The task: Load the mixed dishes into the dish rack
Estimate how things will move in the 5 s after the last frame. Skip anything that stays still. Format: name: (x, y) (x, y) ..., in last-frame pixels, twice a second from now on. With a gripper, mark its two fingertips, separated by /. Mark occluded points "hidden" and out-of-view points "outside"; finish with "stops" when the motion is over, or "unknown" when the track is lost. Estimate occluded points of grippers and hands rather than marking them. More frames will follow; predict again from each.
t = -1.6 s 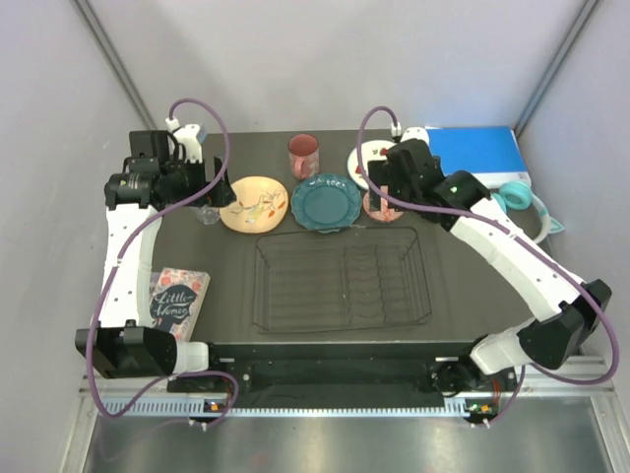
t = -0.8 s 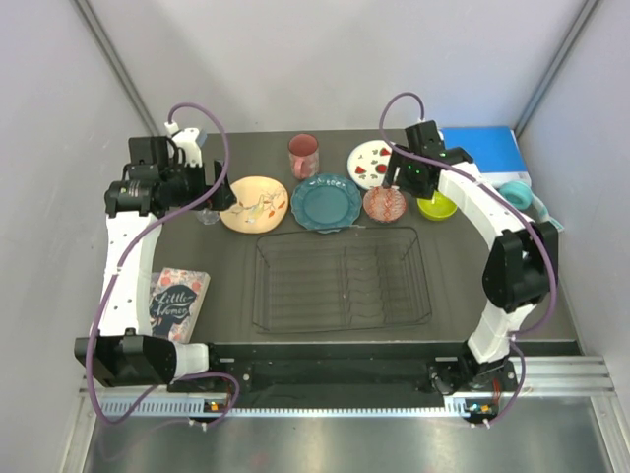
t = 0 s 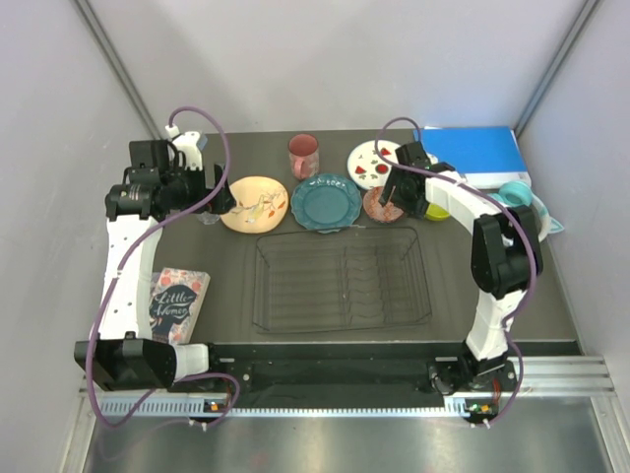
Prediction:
red and blue patterned bowl: (384, 204) (383, 203) (381, 202) (381, 197) (386, 182) hidden hidden (396, 269) stops
robot's right gripper: (385, 206)/(407, 215) (384, 205)/(404, 213) (390, 214)/(399, 218) (399, 209)/(400, 209) (410, 172)/(411, 172) (426, 205)/(427, 205) (422, 239)/(423, 239) (414, 255)/(415, 254) (399, 256)/(423, 246) (460, 196)/(489, 211) (444, 206)/(465, 224)

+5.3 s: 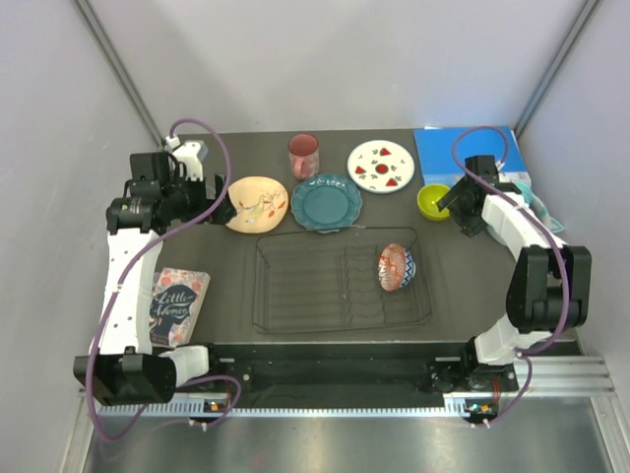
red and blue patterned bowl: (396, 267) (396, 267) (396, 267) (396, 267) (396, 267) hidden hidden (393, 247) (392, 232) (394, 238) (389, 241)
lime green bowl: (437, 202) (436, 203) (437, 204) hidden (392, 261) (393, 273) (394, 283) (396, 281) (410, 243) (418, 232) (420, 241)
black wire dish rack: (342, 279) (342, 279) (342, 279) (342, 279) (342, 279) (342, 279) (341, 278) (341, 267) (342, 256) (342, 256) (336, 259)
robot's left gripper: (202, 209)/(235, 211) (202, 209)/(235, 212) (204, 214)/(236, 216) (207, 222)/(239, 224) (211, 222)/(242, 225) (271, 215)/(292, 227) (279, 225)/(297, 240) (285, 232)/(287, 233) (267, 238)/(276, 247) (260, 236)/(272, 247) (246, 236)/(259, 246)
robot's right gripper: (443, 212)/(462, 230) (442, 216)/(459, 232) (449, 219)/(449, 219) (414, 185)/(415, 185) (416, 234)/(418, 234) (419, 274)/(420, 274) (418, 277)/(419, 276) (418, 277)/(419, 277) (439, 227)/(441, 226) (443, 214)/(444, 214) (444, 223)/(445, 222)

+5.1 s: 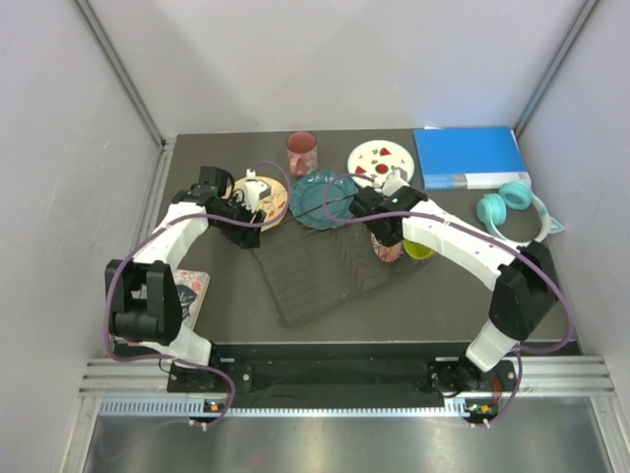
red and blue patterned bowl: (388, 241) hidden (376, 223) (372, 229) (371, 230) (371, 231) (371, 231) (371, 231) (374, 235) (386, 244) (387, 247)
lime green bowl: (420, 242) (411, 249) (395, 265) (391, 273) (391, 271) (391, 270) (391, 270) (391, 270) (392, 274) (396, 288) (396, 290)
robot's left gripper: (246, 236)/(259, 245) (247, 236)/(260, 245) (247, 236)/(259, 245) (246, 236)/(258, 245) (251, 233)/(263, 241) (246, 213)/(261, 223) (242, 259)/(257, 269) (234, 264)/(251, 273) (236, 261)/(252, 270) (244, 243)/(259, 252) (250, 231)/(266, 242)
robot's right gripper: (443, 223)/(444, 223) (431, 225)/(431, 224) (407, 246)/(407, 245) (397, 267)/(408, 255) (377, 245)/(409, 231) (393, 209)/(417, 210) (398, 239)/(424, 239) (405, 242)/(430, 243) (408, 247)/(432, 248) (415, 263)/(438, 265) (413, 261)/(445, 264)

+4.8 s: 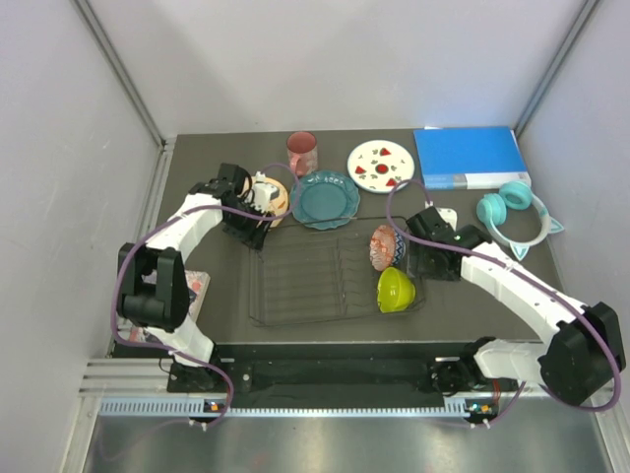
white watermelon plate: (381, 166) (381, 166) (381, 166) (381, 166) (381, 166) (381, 166) (378, 165) (381, 167) (385, 170) (391, 169) (397, 174)
robot's left gripper: (246, 239)/(262, 249) (252, 217)/(270, 229) (257, 155)/(279, 170) (303, 157)/(322, 169) (320, 148)/(338, 160) (320, 162)/(338, 173) (308, 160)/(327, 172) (293, 171)/(312, 183) (294, 169)/(314, 181) (307, 166)/(326, 175) (337, 165)/(354, 168)
robot's right gripper: (417, 274)/(443, 276) (402, 192)/(435, 200) (396, 176)/(417, 187) (396, 155)/(415, 168) (400, 165)/(419, 178) (399, 170)/(414, 181) (404, 174)/(408, 178) (407, 178)/(407, 178) (415, 169)/(415, 169) (421, 161)/(421, 161) (424, 162)/(424, 163)

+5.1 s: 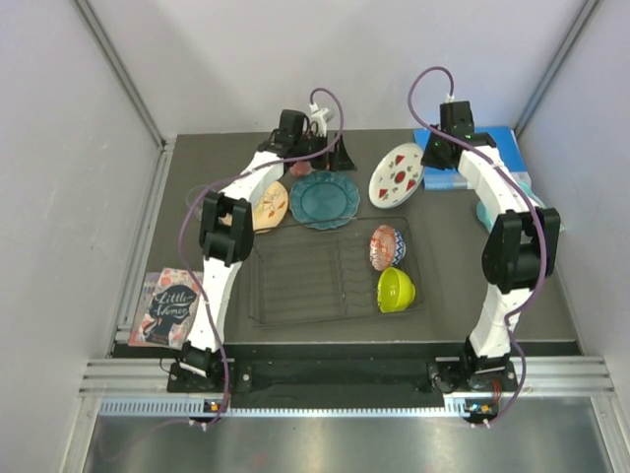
red and blue patterned bowl: (387, 247) (387, 247) (387, 247) (387, 247) (387, 247) (387, 247) (388, 248) (393, 255) (399, 270) (397, 280) (394, 284)
lime green bowl: (396, 290) (396, 290) (396, 290) (396, 290) (396, 290) (396, 290) (395, 290) (394, 296) (391, 312) (378, 319) (372, 323)
white watermelon plate: (397, 175) (409, 147) (383, 179) (378, 193) (378, 197) (380, 197) (382, 197) (386, 196) (392, 206) (391, 231) (386, 232)
robot's left gripper: (339, 166)/(356, 168) (307, 144)/(325, 149) (275, 165)/(296, 171) (239, 210)/(263, 221) (227, 261)/(252, 272) (235, 267)/(259, 277) (243, 262)/(259, 273) (254, 245)/(263, 252) (265, 240)/(271, 247) (274, 220)/(278, 227) (276, 218)/(279, 224)
robot's right gripper: (424, 163)/(424, 163) (440, 135)/(440, 135) (415, 148)/(415, 147) (400, 158)/(400, 158) (397, 163)/(397, 163) (399, 162)/(399, 162) (399, 162)/(399, 162) (403, 161)/(403, 161) (412, 169)/(413, 169) (398, 197)/(398, 197) (397, 192)/(397, 192)

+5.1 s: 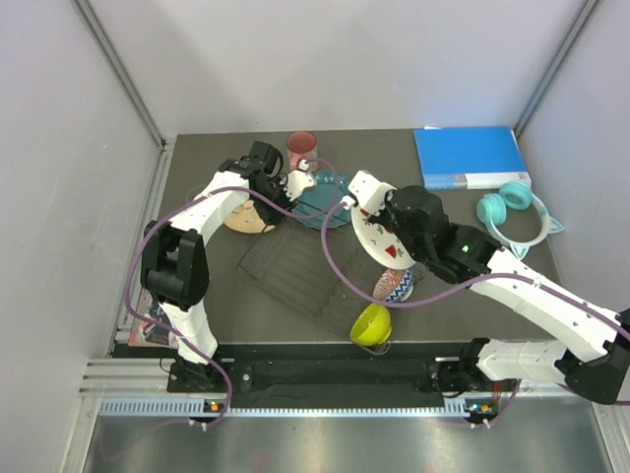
white watermelon plate: (385, 232) (381, 224) (378, 227) (374, 231) (367, 235) (366, 236) (360, 244) (358, 246) stops
robot's left gripper: (276, 218)/(280, 224) (277, 218)/(281, 224) (278, 217)/(281, 223) (279, 217)/(282, 222) (279, 215)/(284, 223) (279, 208)/(285, 217) (277, 205)/(285, 215) (275, 203)/(283, 212) stops
robot's right gripper: (395, 192)/(396, 192) (393, 191)/(393, 190) (400, 193)/(400, 193) (389, 202)/(389, 202) (378, 209)/(378, 209) (376, 211)/(376, 211) (366, 225)/(366, 225) (358, 242)/(358, 241) (374, 261)/(377, 252) (379, 270)/(387, 247) (368, 257)/(379, 226)

